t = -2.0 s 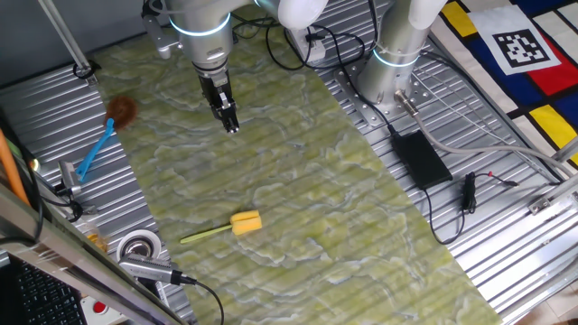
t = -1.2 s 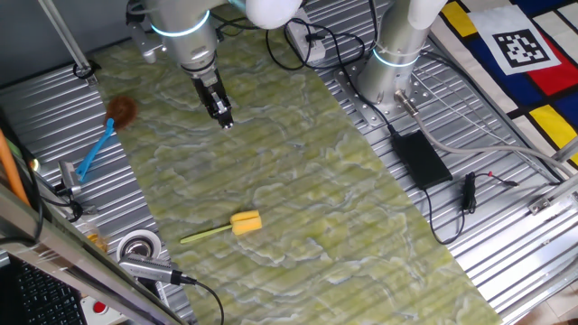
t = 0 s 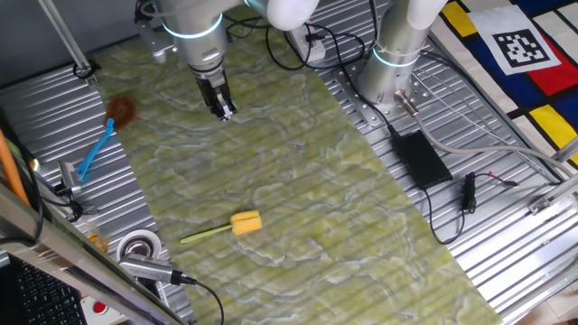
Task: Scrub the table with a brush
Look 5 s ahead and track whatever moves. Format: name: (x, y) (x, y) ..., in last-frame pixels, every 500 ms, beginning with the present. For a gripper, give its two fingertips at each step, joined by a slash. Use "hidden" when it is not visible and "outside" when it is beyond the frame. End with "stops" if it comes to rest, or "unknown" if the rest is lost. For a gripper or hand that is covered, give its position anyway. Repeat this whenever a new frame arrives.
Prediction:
gripper: (223, 120)/(223, 120) (209, 130)/(209, 130) (183, 163)/(183, 163) (197, 177)/(197, 177) (195, 177)/(195, 177) (196, 177)/(196, 177) (196, 190)/(196, 190) (202, 212)/(199, 206) (204, 213)/(200, 207) stops

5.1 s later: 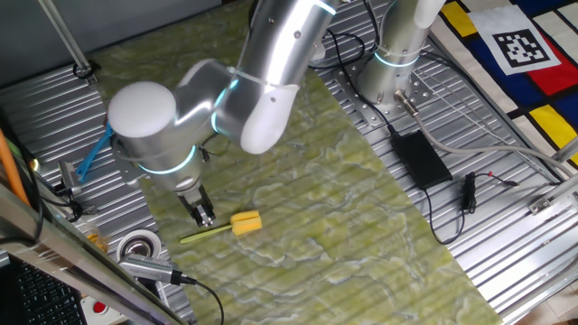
gripper: (208, 222)/(205, 215) (213, 231)/(211, 224) (214, 231)/(211, 225) (214, 232)/(211, 226) (215, 231)/(212, 224) (215, 233)/(212, 227) (215, 236)/(212, 230) (216, 236)/(213, 230) (217, 237)/(214, 231) (216, 233)/(216, 232) (214, 229)/(214, 228)

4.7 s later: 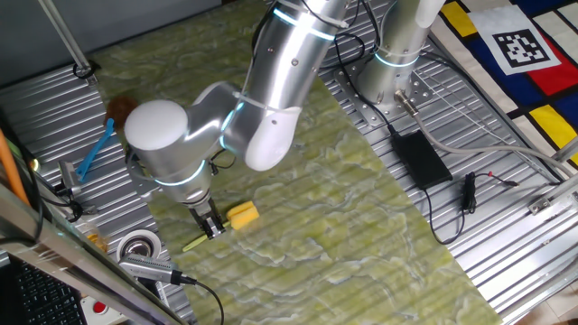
yellow sponge brush with green handle: (227, 224) (225, 218) (225, 218) (225, 218) (225, 218) (226, 218) (226, 218) (227, 218) (225, 217) (223, 212) (223, 209)
gripper: (216, 232)/(215, 231) (214, 228)/(214, 227) (215, 226)/(214, 225) (215, 227)/(214, 226) (217, 230)/(212, 225) (217, 231)/(212, 226) (217, 231)/(212, 226) (217, 230)/(215, 228) (214, 228)/(214, 228) (213, 222)/(212, 222) (213, 220)/(212, 219)

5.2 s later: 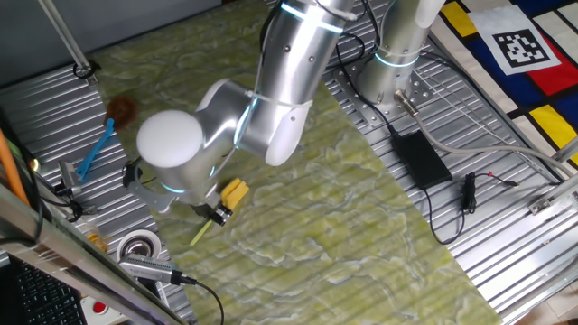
yellow sponge brush with green handle: (223, 209) (228, 202) (235, 196) (247, 187) (259, 180) (260, 177) (251, 176) (239, 183) (233, 195) (244, 200) (254, 194)
gripper: (214, 219)/(213, 218) (219, 213)/(218, 212) (227, 205)/(226, 204) (237, 198)/(236, 197) (250, 190)/(249, 189) (252, 187)/(251, 187) (244, 186)/(242, 185) (232, 192)/(231, 191) (225, 205)/(224, 204) (231, 213)/(230, 213) (247, 204)/(246, 203)

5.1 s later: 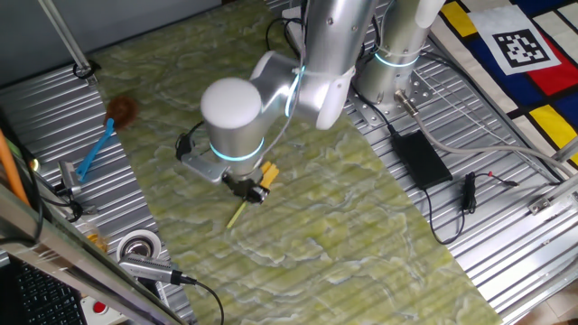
yellow sponge brush with green handle: (256, 191) (254, 176) (248, 174) (238, 181) (231, 190) (228, 203) (237, 204) (255, 190) (258, 179) (249, 179) (238, 183)
gripper: (248, 201)/(247, 200) (248, 186)/(247, 185) (242, 183)/(241, 183) (231, 188)/(230, 188) (222, 198)/(221, 198) (220, 215)/(219, 214) (228, 214)/(227, 214) (248, 200)/(247, 199) (251, 188)/(250, 187) (244, 179)/(243, 179) (232, 187)/(231, 187)

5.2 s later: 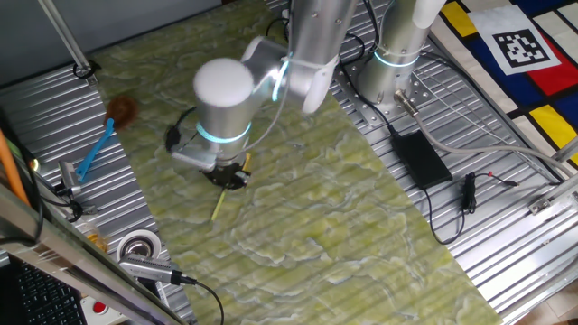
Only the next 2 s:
yellow sponge brush with green handle: (233, 184) (228, 197) (232, 204) (236, 204) (239, 204)
gripper: (226, 191)/(224, 191) (222, 206)/(221, 205) (223, 215)/(222, 214) (228, 215)/(227, 215) (234, 205)/(224, 201)

